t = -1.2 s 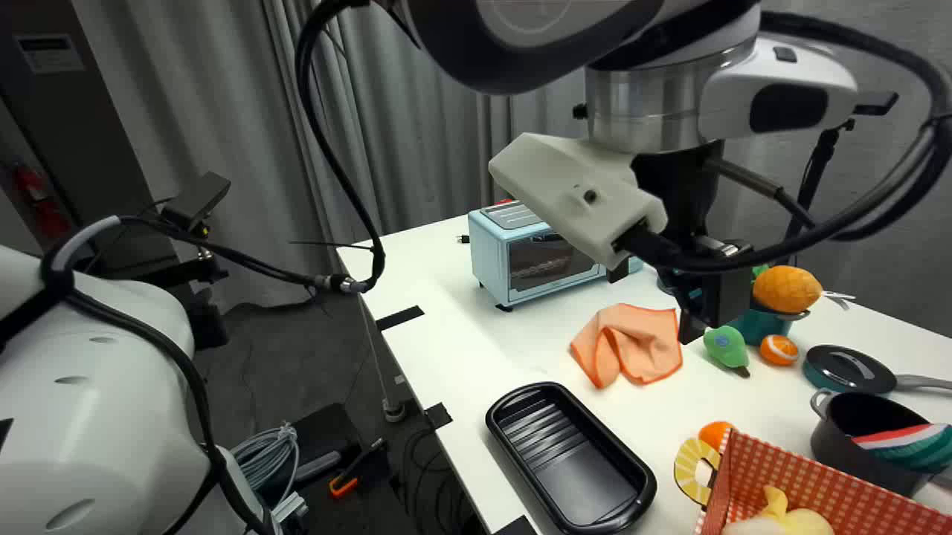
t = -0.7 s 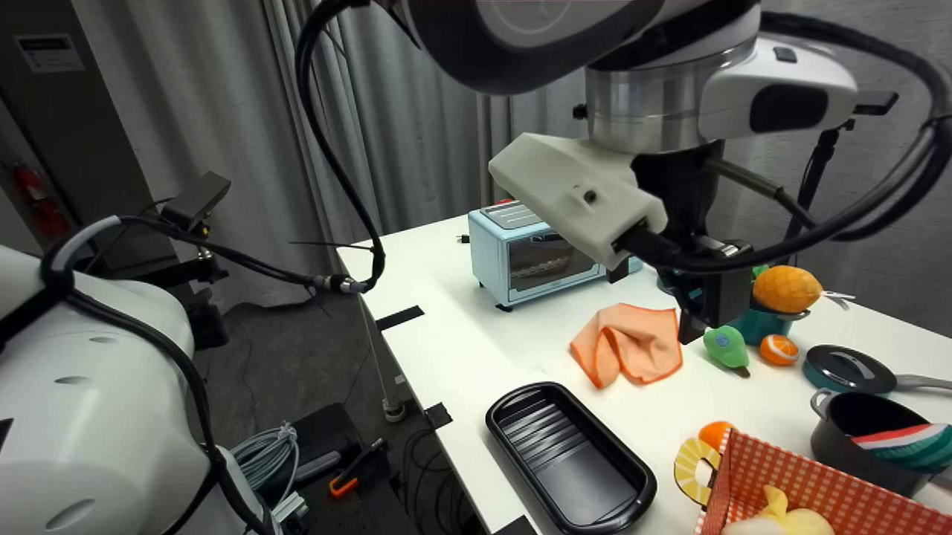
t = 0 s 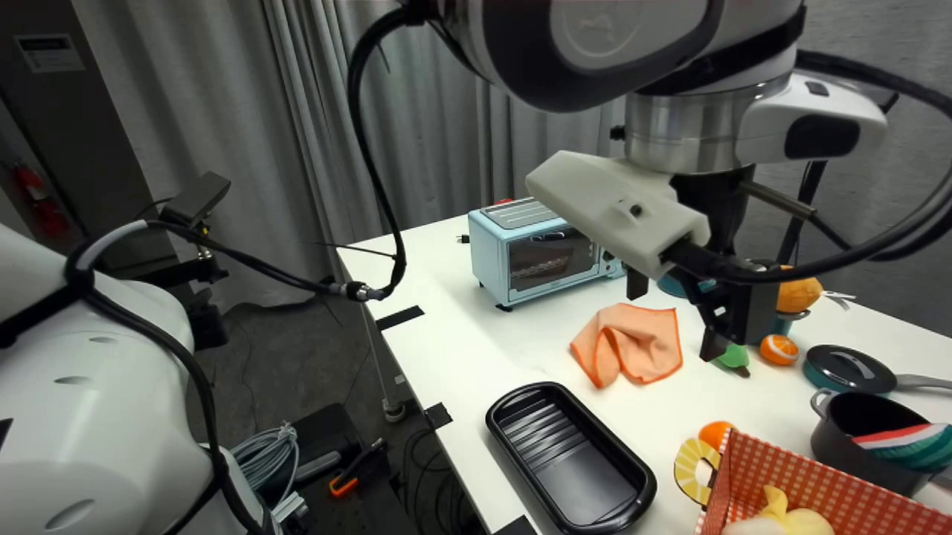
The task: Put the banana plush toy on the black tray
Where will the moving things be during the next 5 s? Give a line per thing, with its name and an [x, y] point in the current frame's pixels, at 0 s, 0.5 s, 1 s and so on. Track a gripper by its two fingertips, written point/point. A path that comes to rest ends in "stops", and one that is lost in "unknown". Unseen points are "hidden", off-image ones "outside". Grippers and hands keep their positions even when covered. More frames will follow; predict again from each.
banana plush toy: [779, 523] [779, 523] [779, 523] [779, 523] [779, 523] [782, 523] [788, 523] [798, 516] [839, 414] [826, 310] [744, 327]
yellow pineapple ring toy: [701, 471] [701, 471] [701, 471] [701, 471] [701, 471] [701, 470] [702, 467] [705, 462] [717, 440] stops
black robot gripper: [634, 297]/[708, 358] [709, 327]/[796, 389] [789, 395]/[891, 467] [815, 473]/[924, 533] [781, 499]/[885, 534] [765, 501]/[854, 534] [778, 506]/[838, 534] [795, 504]/[825, 528] [835, 396]/[862, 415] [822, 289]/[848, 307] [739, 307]/[765, 325]

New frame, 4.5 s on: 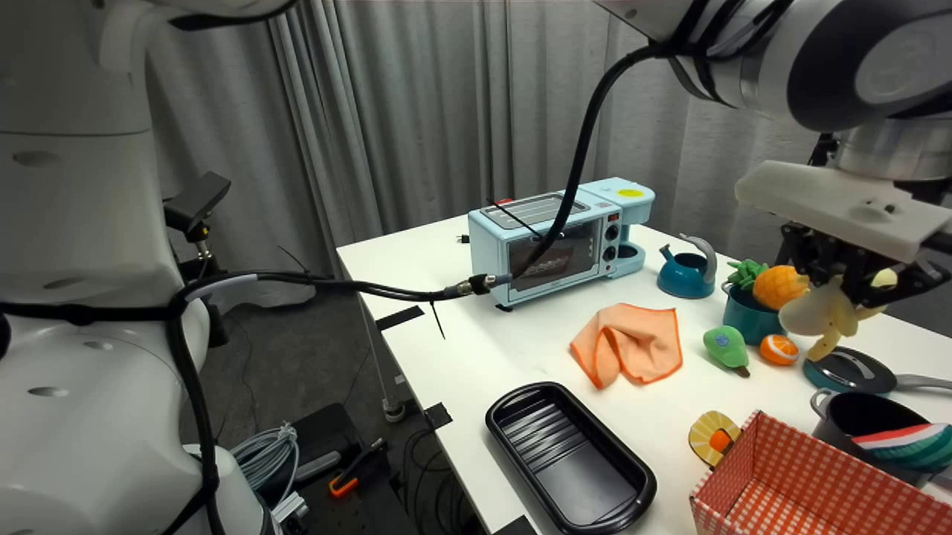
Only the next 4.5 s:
banana plush toy: [831, 309] [750, 326] [668, 343] [610, 379] [568, 428] [563, 444] [550, 438] stops
black robot gripper: [827, 288]/[854, 306] [745, 306]/[770, 324] [662, 323]/[686, 342] [606, 360]/[630, 379] [567, 410]/[592, 428] [558, 382]/[611, 409] [558, 355]/[625, 386] [573, 333]/[644, 364] stops

